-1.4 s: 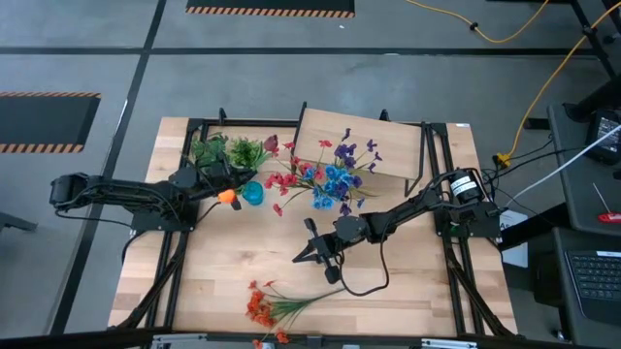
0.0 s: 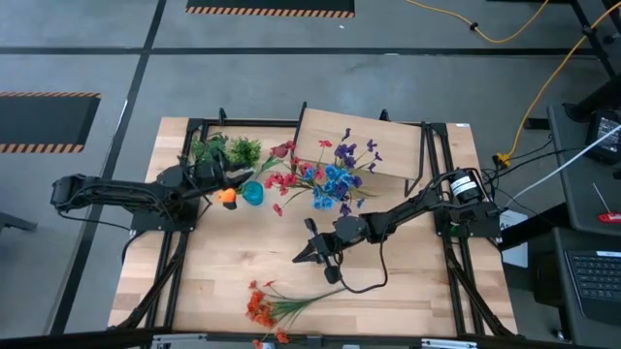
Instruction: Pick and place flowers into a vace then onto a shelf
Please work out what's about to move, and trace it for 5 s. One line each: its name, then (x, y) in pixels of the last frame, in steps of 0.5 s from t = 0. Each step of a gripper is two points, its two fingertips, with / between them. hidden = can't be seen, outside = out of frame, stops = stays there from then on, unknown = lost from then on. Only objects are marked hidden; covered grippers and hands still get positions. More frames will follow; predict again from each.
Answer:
orange flower bunch: (275, 309) (275, 309) (275, 309) (275, 309) (275, 309) (275, 309) (275, 309) (275, 309) (275, 309) (275, 298) (278, 292)
robot's left gripper: (252, 163)/(254, 172) (253, 167)/(254, 169) (236, 159)/(236, 159) (245, 223)/(245, 223) (250, 272)/(250, 272) (258, 297)/(258, 297) stops
robot's right gripper: (294, 262)/(294, 262) (298, 261)/(298, 261) (302, 268)/(302, 268) (311, 267)/(311, 267) (315, 277)/(315, 277) (322, 302)/(322, 302) (321, 307)/(320, 302) (320, 307)/(319, 295) (321, 302)/(321, 290) (323, 295)/(323, 293) (326, 292)/(326, 291)

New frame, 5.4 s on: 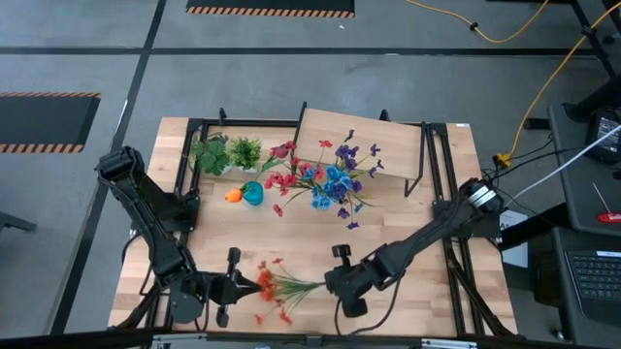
orange flower bunch: (281, 289) (287, 284) (292, 279) (292, 271) (289, 261) (274, 255) (273, 258) (278, 257) (284, 256) (279, 253) (264, 247)
robot's left gripper: (263, 287)/(262, 288) (258, 281)/(258, 281) (263, 267)/(263, 267) (273, 246)/(273, 249) (281, 232)/(280, 247) (295, 247)/(293, 262) (305, 255)/(302, 270) (304, 259)/(303, 266) (305, 264)/(304, 266) (305, 265)/(304, 266) (288, 258)/(288, 259)
robot's right gripper: (330, 284)/(330, 283) (331, 272)/(331, 272) (333, 272)/(333, 271) (326, 262)/(326, 261) (320, 261)/(320, 261) (306, 259)/(305, 259) (304, 259)/(304, 259) (305, 259)/(305, 259) (301, 264)/(301, 263) (301, 264)/(300, 262) (303, 270)/(301, 262)

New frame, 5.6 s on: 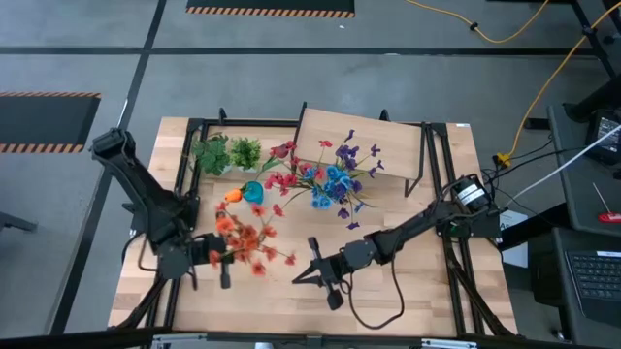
orange flower bunch: (246, 239) (211, 223) (204, 198) (201, 173) (201, 158) (208, 165) (201, 163) (206, 161) (214, 159) (221, 155) (225, 152)
robot's left gripper: (260, 245)/(260, 245) (233, 227)/(233, 227) (230, 205)/(230, 206) (224, 181)/(224, 181) (220, 166)/(220, 167) (226, 178)/(226, 178) (221, 177)/(222, 177) (227, 180)/(227, 180) (233, 179)/(233, 180) (240, 173)/(240, 173) (245, 169)/(245, 170)

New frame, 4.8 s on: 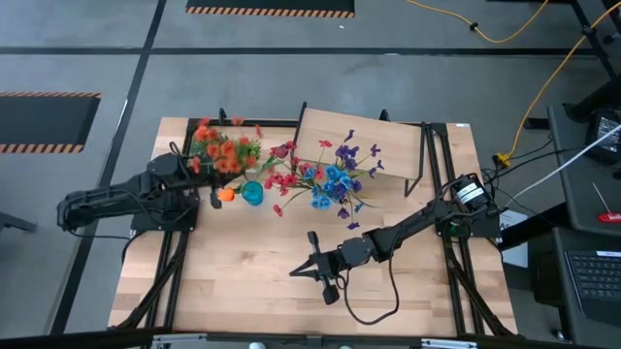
orange flower bunch: (225, 152) (224, 151) (229, 154) (234, 157) (240, 160) (245, 157) (247, 153) (248, 149) stops
robot's left gripper: (245, 171)/(245, 171) (246, 172)/(246, 172) (250, 176)/(250, 177) (250, 181)/(251, 181) (250, 184)/(250, 185) (249, 180)/(250, 184) (247, 175)/(249, 183) (243, 167)/(246, 175) (234, 158)/(237, 166) (226, 155)/(227, 161) (223, 176)/(223, 176)

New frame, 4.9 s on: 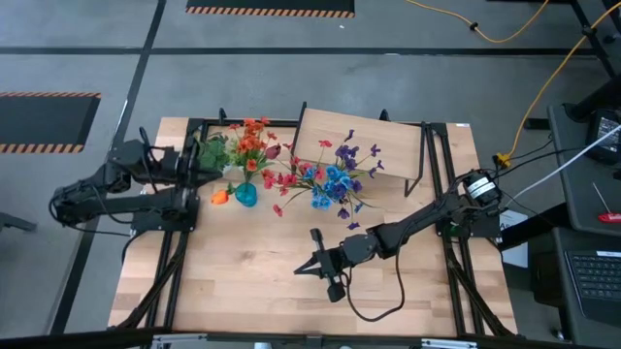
robot's left gripper: (224, 174)/(224, 175) (232, 185)/(232, 186) (221, 185)/(221, 185) (235, 190)/(235, 190) (242, 188)/(242, 188) (242, 185)/(242, 186) (242, 184)/(242, 184) (240, 189)/(240, 189) (239, 182)/(239, 182) (240, 182)/(242, 192) (242, 182)/(244, 193)
robot's right gripper: (295, 273)/(295, 273) (295, 273)/(295, 273) (298, 278)/(298, 277) (300, 279)/(300, 278) (304, 278)/(304, 278) (303, 278)/(303, 278) (303, 278)/(303, 278) (304, 275)/(304, 275) stops

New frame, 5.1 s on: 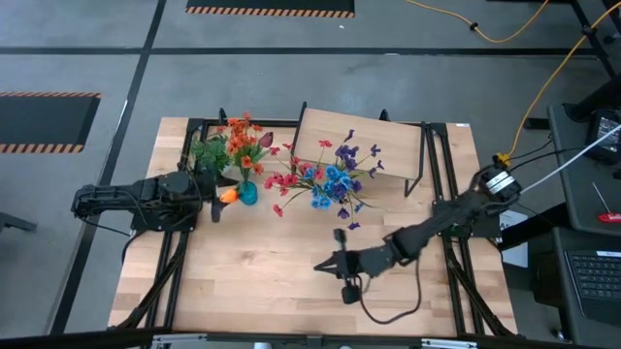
robot's right gripper: (313, 270)/(313, 270) (332, 254)/(332, 254) (337, 232)/(338, 226) (333, 221)/(336, 206) (330, 209)/(335, 195) (321, 200)/(328, 187) (318, 197)/(325, 184) (316, 196)/(323, 182) (316, 196)/(322, 183) (318, 192)/(321, 186) (317, 197)/(320, 190)

